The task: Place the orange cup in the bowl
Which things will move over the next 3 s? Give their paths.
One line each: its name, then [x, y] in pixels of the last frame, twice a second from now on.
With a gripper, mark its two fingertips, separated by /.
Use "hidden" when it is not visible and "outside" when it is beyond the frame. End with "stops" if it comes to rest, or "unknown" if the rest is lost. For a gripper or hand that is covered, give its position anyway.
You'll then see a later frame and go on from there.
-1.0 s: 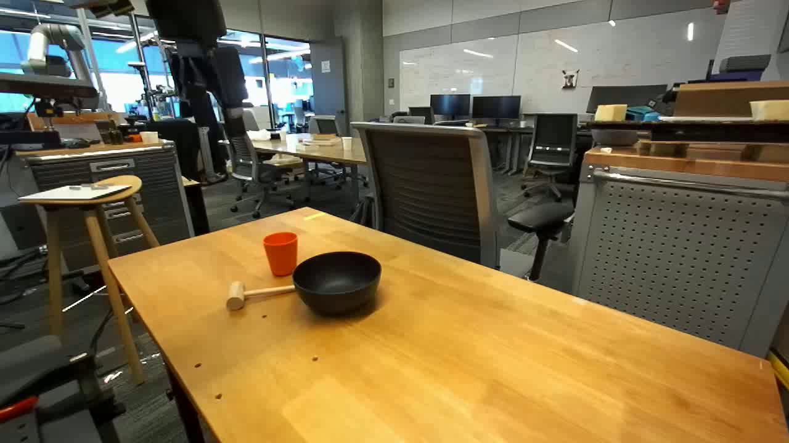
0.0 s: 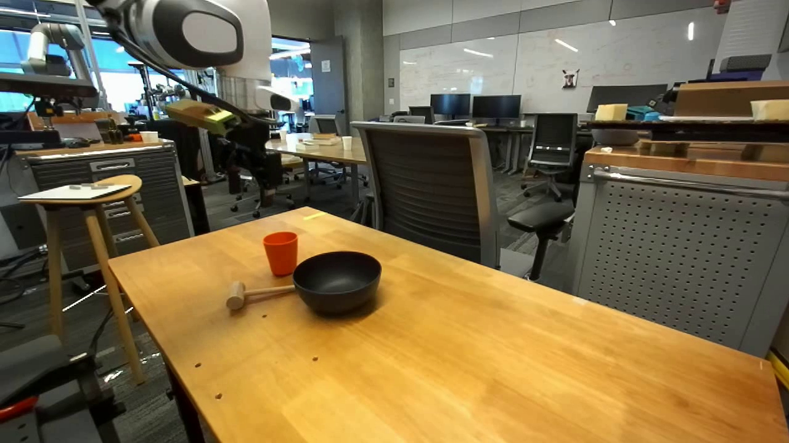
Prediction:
orange cup: [281, 253] [281, 253] [281, 253] [287, 248] [304, 231] [322, 234] [328, 251]
gripper: [266, 207]/[237, 195] [293, 246]/[263, 236] [305, 259]/[282, 252] [302, 256]/[296, 254] [316, 230]/[315, 229] [336, 235]/[334, 234] [336, 267]/[335, 266]

